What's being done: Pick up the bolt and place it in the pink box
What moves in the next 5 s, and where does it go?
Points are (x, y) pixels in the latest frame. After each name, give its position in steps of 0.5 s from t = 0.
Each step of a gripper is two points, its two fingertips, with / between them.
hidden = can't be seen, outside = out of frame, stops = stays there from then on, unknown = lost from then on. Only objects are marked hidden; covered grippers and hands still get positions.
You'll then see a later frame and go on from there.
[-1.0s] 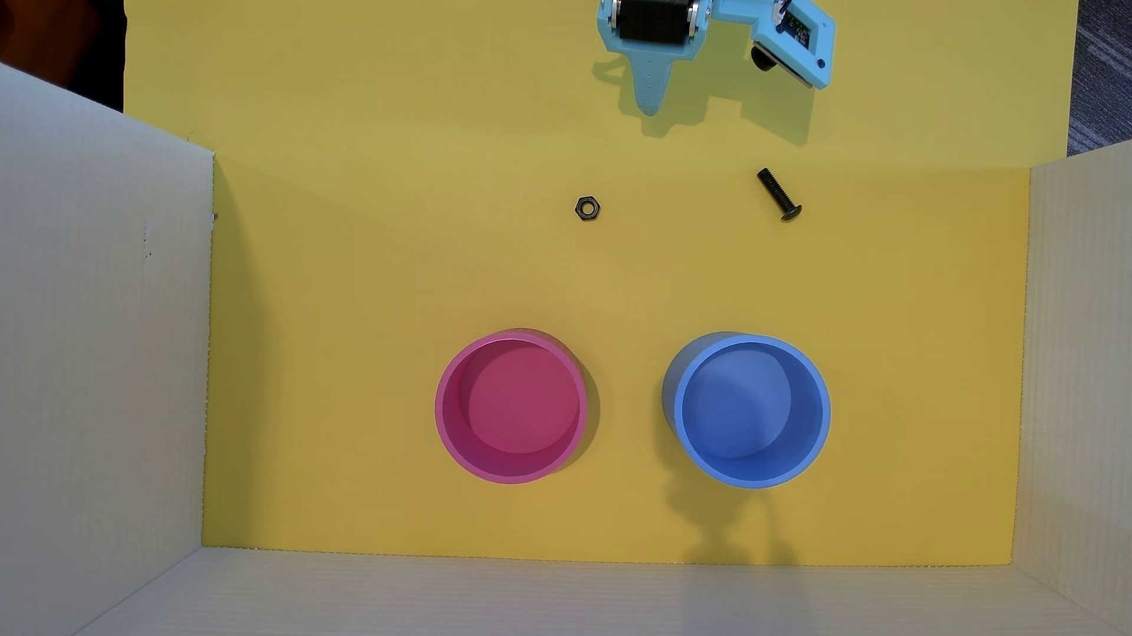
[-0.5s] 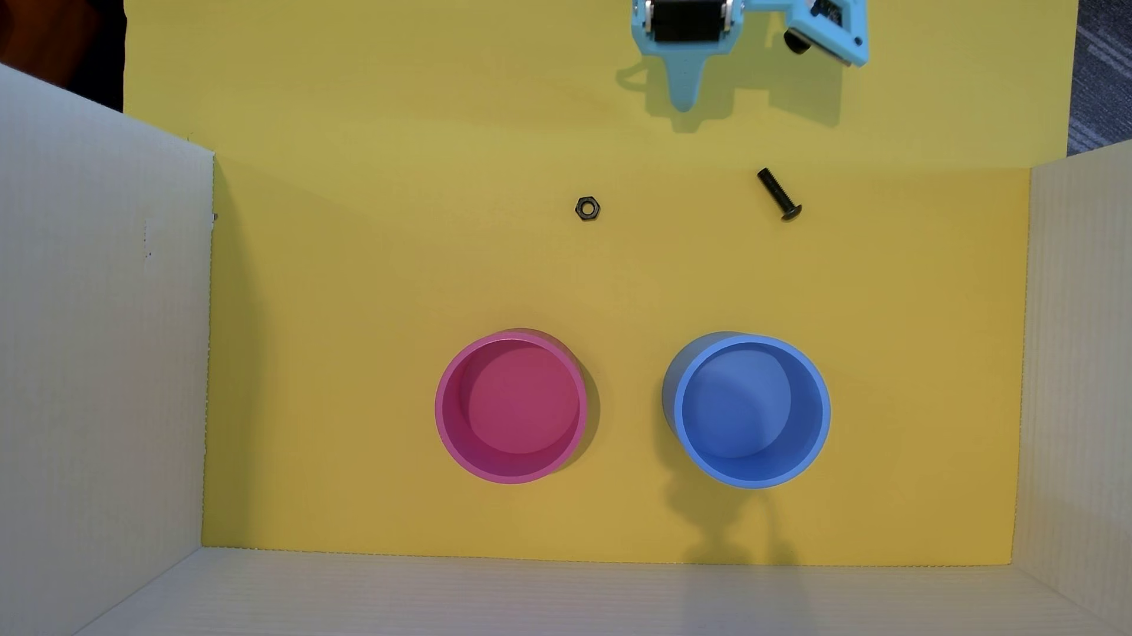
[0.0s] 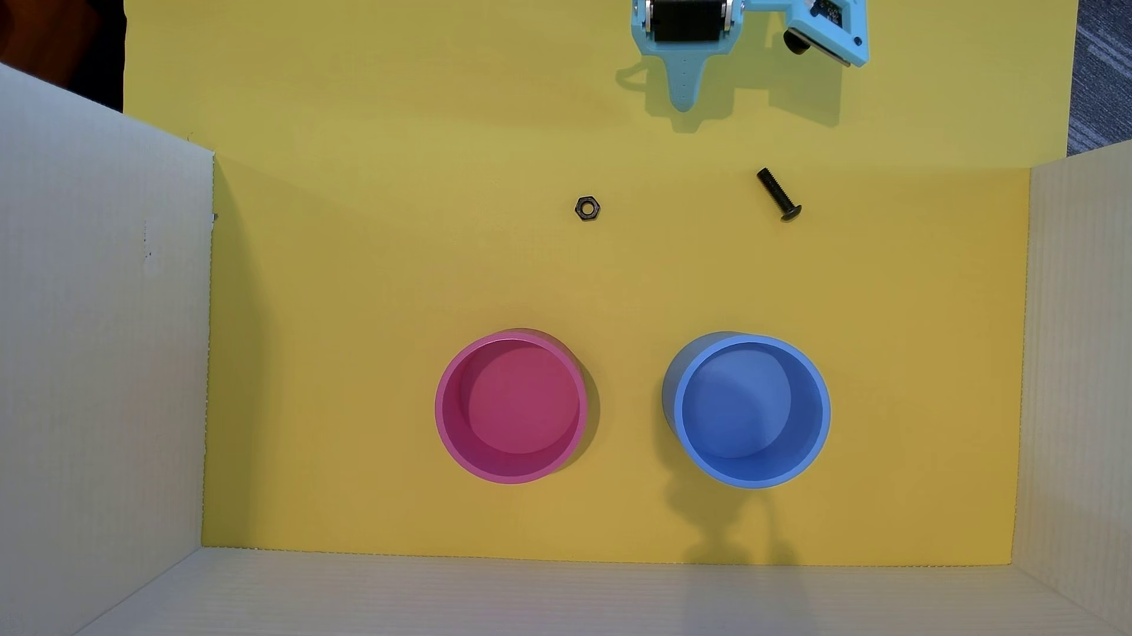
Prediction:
gripper: (676, 103)/(676, 104) (680, 103)/(680, 103) (716, 113)/(716, 114) (716, 152)/(716, 154) (730, 179)/(731, 181) (723, 208)/(724, 210) (734, 134)/(737, 136) (756, 122)/(766, 126) (751, 150)/(788, 165) (755, 175)/(791, 189) (747, 174)/(782, 188)

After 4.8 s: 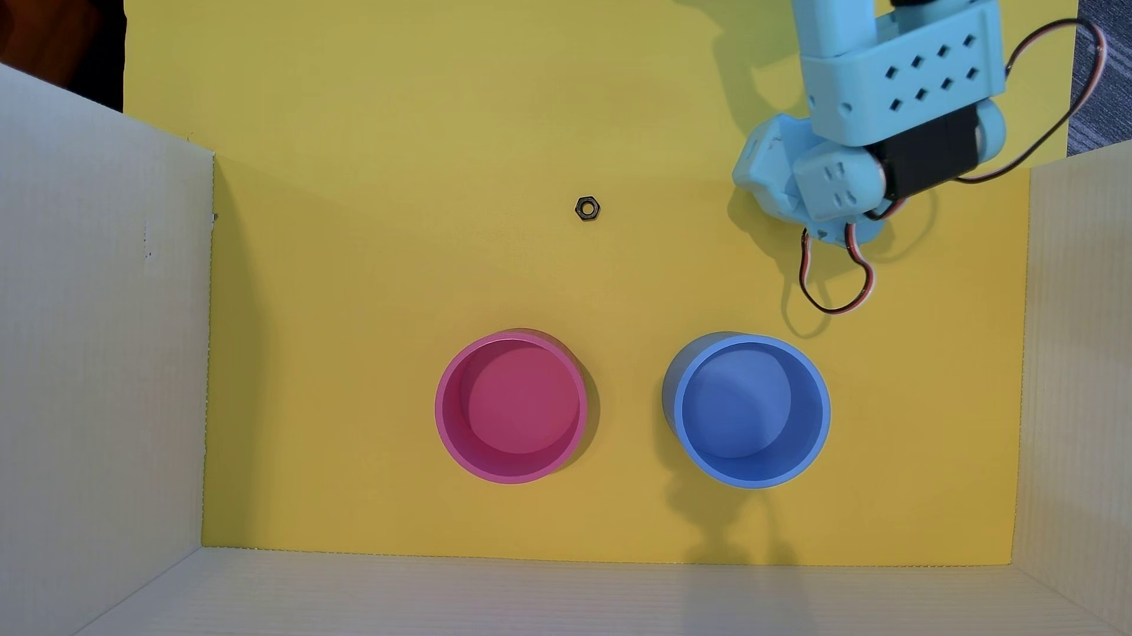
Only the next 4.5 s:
black bolt: hidden (764, 200) (763, 229) (763, 259) (762, 283) hidden hidden (554, 419) (532, 390) (525, 352)
gripper: (750, 176)/(786, 189) (735, 180)/(771, 194) (737, 183)/(743, 186) (746, 192)/(750, 194) (731, 325)/(733, 329) (547, 398)/(547, 404) (518, 416)/(514, 441) (552, 365)/(552, 368) (640, 236)/(640, 237) (635, 150)/(635, 151)

